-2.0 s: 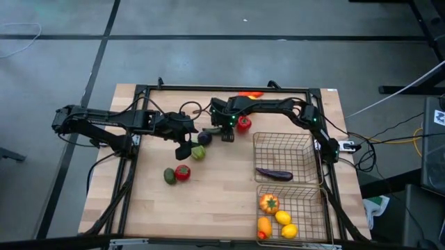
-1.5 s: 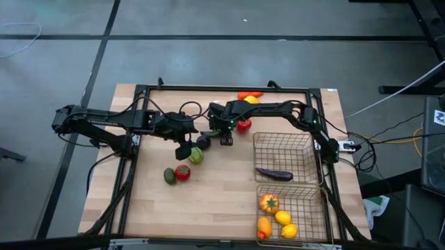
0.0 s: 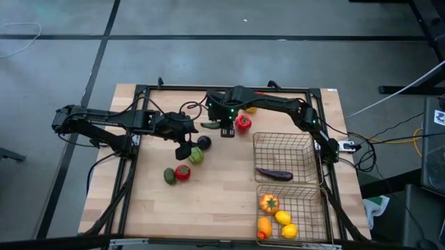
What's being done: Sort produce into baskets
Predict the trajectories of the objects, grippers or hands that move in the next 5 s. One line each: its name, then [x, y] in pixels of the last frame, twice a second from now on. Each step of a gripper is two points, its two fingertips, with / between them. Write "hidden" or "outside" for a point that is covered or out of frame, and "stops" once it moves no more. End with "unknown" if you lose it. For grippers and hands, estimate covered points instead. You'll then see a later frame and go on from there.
dark green cucumber: [214, 125] [227, 125] [240, 128] [253, 140] [267, 152] [278, 162] stops
robot's left gripper: [199, 133]/[200, 145] [199, 135]/[200, 147] [198, 141]/[200, 154] [200, 140]/[202, 152] [200, 139]/[202, 152] [200, 139]/[202, 151] [200, 139]/[202, 151] [200, 139]/[202, 151] [201, 139]/[203, 151] [200, 144]/[204, 155] [187, 156]/[190, 167]
robot's right gripper: [224, 127]/[224, 122] [236, 124]/[236, 119] [260, 131]/[259, 125] [290, 151]/[290, 146] [286, 163]/[286, 158] [287, 165]/[287, 160] [287, 168]/[287, 159] [292, 173]/[292, 163] [290, 169]/[290, 159] stops

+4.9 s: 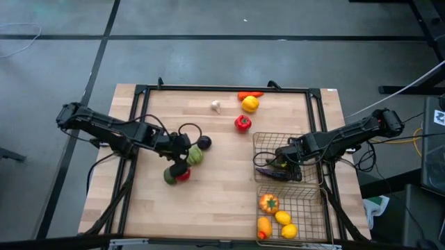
red tomato: [182, 173] [182, 173] [182, 173] [182, 173] [182, 173] [182, 173] [182, 173] [182, 173] [182, 173] [191, 173] [224, 178]
robot's left gripper: [188, 155]/[190, 166] [187, 157]/[189, 168] [183, 156]/[187, 167] [178, 153]/[186, 167] [178, 157]/[186, 170] [177, 164]/[184, 178] [181, 165]/[187, 180] [180, 166]/[186, 181] [180, 167]/[186, 180] [193, 174]/[198, 186] [229, 181]/[231, 192]
robot's right gripper: [287, 170]/[288, 159] [287, 170]/[288, 159] [283, 170]/[283, 160] [274, 172]/[274, 162] [271, 172]/[271, 162] [271, 172]/[271, 162] [270, 172]/[271, 162] [270, 172]/[270, 162] [269, 173]/[269, 163] [268, 173]/[268, 163] [273, 178]/[271, 168]

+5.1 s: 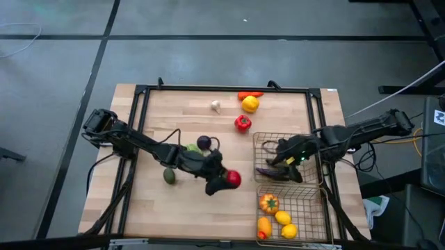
red tomato: [232, 179] [260, 179] [284, 188] [278, 202] [272, 210] [273, 210] [274, 210] [274, 210] [270, 212] stops
robot's left gripper: [234, 176]/[236, 187] [262, 165]/[263, 181] [286, 182]/[288, 199] [279, 197]/[280, 215] [274, 202]/[273, 220] [275, 204]/[274, 222] [276, 201]/[275, 219] [276, 201]/[275, 219] [274, 204]/[272, 224] [278, 197]/[278, 218] [275, 179]/[272, 201]
robot's right gripper: [275, 175]/[272, 165] [282, 163]/[279, 153] [288, 158]/[285, 147] [289, 159]/[286, 149] [290, 162]/[286, 151] [285, 168]/[282, 158] stops

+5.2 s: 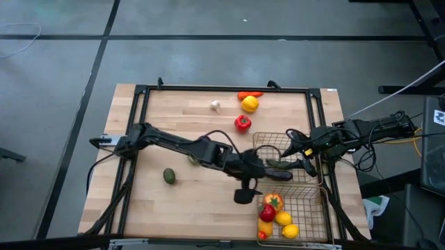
red bell pepper: [243, 124] [243, 124] [243, 124] [243, 124] [243, 124] [243, 124] [243, 124] [243, 124] [243, 124] [244, 123] [252, 128]
robot's left gripper: [264, 173]/[261, 194] [240, 157]/[238, 178] [227, 147]/[228, 167] [208, 141]/[213, 159] [204, 141]/[208, 159] stops
robot's right gripper: [284, 168]/[281, 158] [279, 162]/[278, 151] [273, 154]/[272, 143] [265, 153]/[265, 142] [247, 151]/[249, 141] [237, 134]/[240, 125] [236, 129]/[240, 120] [235, 127]/[239, 115] [234, 126]/[241, 114] [237, 123]/[246, 112] [239, 127]/[247, 115]

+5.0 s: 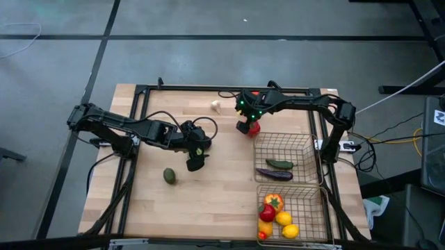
red bell pepper: [252, 128] [252, 128] [252, 128] [252, 128] [252, 127] [251, 127] [250, 126] [250, 126] [250, 125] [249, 122] [249, 138]
robot's right gripper: [239, 127]/[247, 115] [241, 128]/[250, 117] [247, 128]/[256, 116] [247, 131]/[257, 120] [247, 132]/[257, 121] [246, 135]/[256, 123] [245, 133]/[254, 122] [245, 133]/[254, 122] [246, 133]/[254, 123] [245, 127]/[252, 116] [248, 143]/[252, 128]

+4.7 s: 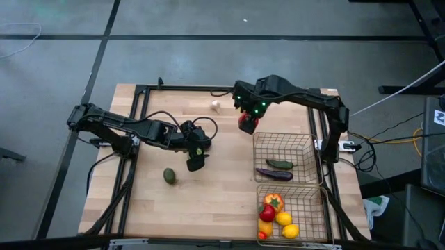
red bell pepper: [248, 121] [250, 149] [267, 163] hidden [281, 147] [277, 149] [274, 150] [271, 152] stops
robot's right gripper: [245, 128]/[252, 115] [251, 155]/[254, 139] [270, 169]/[270, 150] [288, 158]/[291, 143] [284, 156]/[288, 142] [274, 157]/[278, 143] [270, 157]/[275, 143] [270, 157]/[274, 143] [270, 159]/[274, 144] [270, 160]/[274, 143] [269, 166]/[272, 151]

